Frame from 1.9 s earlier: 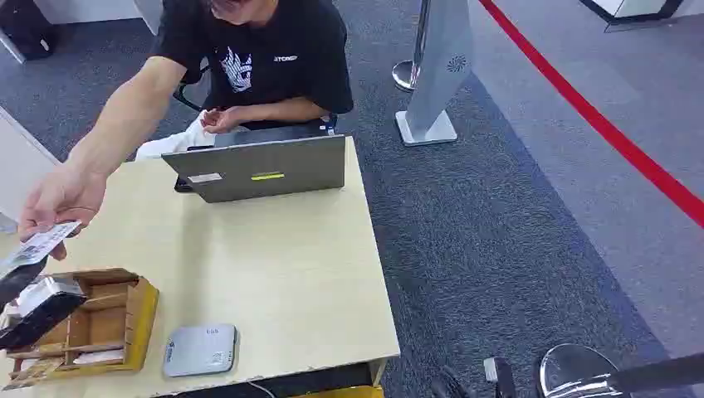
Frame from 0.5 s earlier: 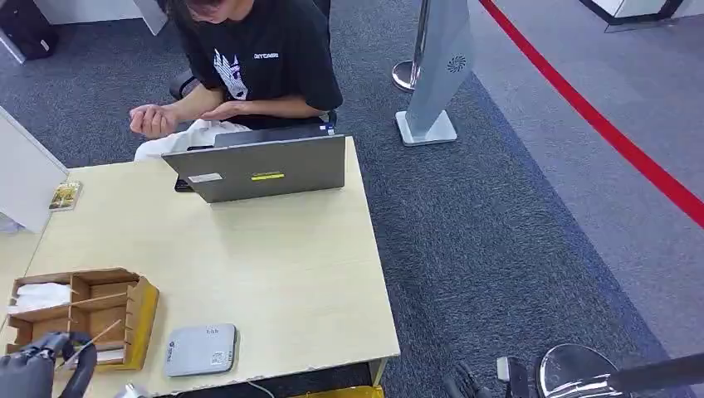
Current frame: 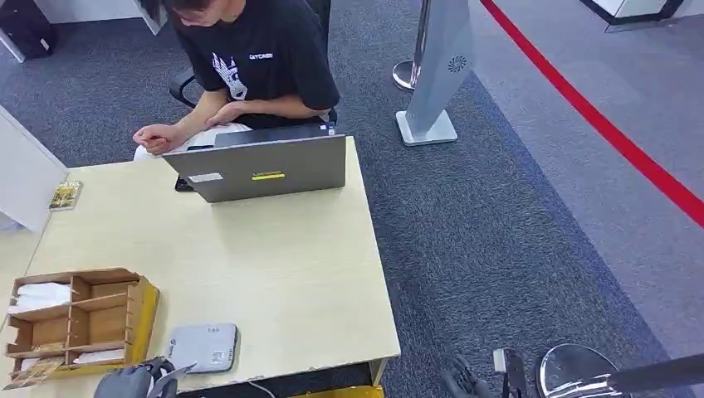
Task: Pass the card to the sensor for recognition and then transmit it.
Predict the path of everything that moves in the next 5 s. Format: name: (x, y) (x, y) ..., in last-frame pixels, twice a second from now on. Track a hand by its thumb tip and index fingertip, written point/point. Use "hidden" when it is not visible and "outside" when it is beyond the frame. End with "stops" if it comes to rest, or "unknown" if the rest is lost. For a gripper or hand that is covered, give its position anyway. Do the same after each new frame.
white ID card: (174, 375) (163, 356) (83, 263) (68, 229) (90, 184) (117, 168) (124, 164) (135, 163) (127, 167) (120, 170) (114, 175)
left robot hand: (173, 379)/(167, 366) (183, 351)/(179, 340) (103, 254)/(99, 243) (72, 232)/(69, 217) (88, 266)/(70, 218) (86, 348)/(75, 290) (33, 343)/(19, 326) (0, 357)/(3, 329) outside outside outside
human hand (person's right) on the left: (135, 137)/(144, 145) (134, 140)/(144, 146) (100, 123)/(111, 137) (76, 184)/(69, 192) (88, 180)/(73, 187) (119, 162)/(103, 165) (127, 157)/(119, 162) (138, 159)/(129, 168) (134, 160)/(120, 170) (131, 162)/(111, 171) (127, 164)/(109, 173)
human hand (person's left) on the right: (207, 122)/(207, 126) (206, 123)/(206, 128) (206, 122)/(207, 128) (207, 117)/(206, 124) (206, 114)/(206, 123) (204, 111)/(204, 121) (207, 104)/(206, 115) stops

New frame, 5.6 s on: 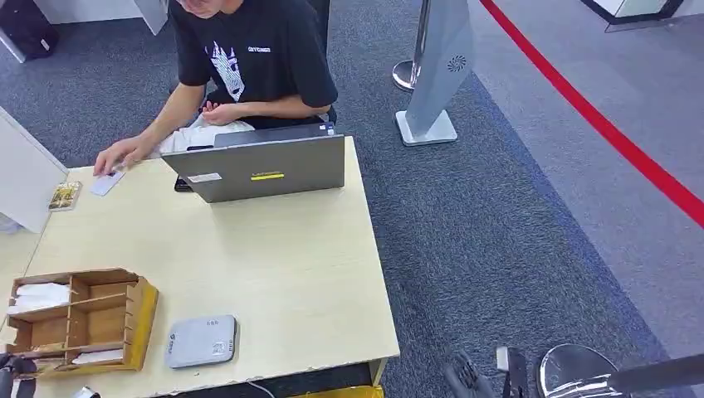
yellow-brown picture card: (34, 370) hidden hidden hidden (50, 195) (45, 180) (58, 191) (66, 198) stops
left robot hand: (31, 380)/(31, 366) (6, 319)/(5, 308) outside outside (11, 278)/(0, 259) (7, 367)/(0, 352) outside outside outside outside (188, 387)/(161, 382)
right robot hand: (448, 367)/(460, 355) (445, 365)/(458, 352) (436, 362)/(450, 347) (431, 361)/(445, 344) (434, 363)/(448, 346) (446, 372)/(459, 356) (453, 376)/(460, 362) (451, 382)/(459, 367) (434, 389)/(447, 371) (411, 382)/(416, 364) (386, 373)/(398, 344)
human hand (person's right) on the left: (122, 166)/(106, 174) (107, 155)/(89, 163) (45, 202)/(21, 204) (17, 224)/(7, 225) (48, 190)/(33, 203) (50, 168)/(38, 176) (68, 185)/(54, 192) (81, 195)/(64, 203) (84, 196)/(66, 205) (83, 192)/(71, 201) (79, 176)/(80, 187)
human hand (person's left) on the right: (207, 106)/(205, 115) (209, 106)/(206, 115) (206, 107)/(205, 118) (204, 109)/(203, 120) (203, 110)/(202, 121) (203, 111)/(202, 121) (205, 111)/(203, 121) (204, 109)/(203, 119) (201, 106)/(202, 116) (198, 112)/(203, 120) (196, 114)/(201, 123)

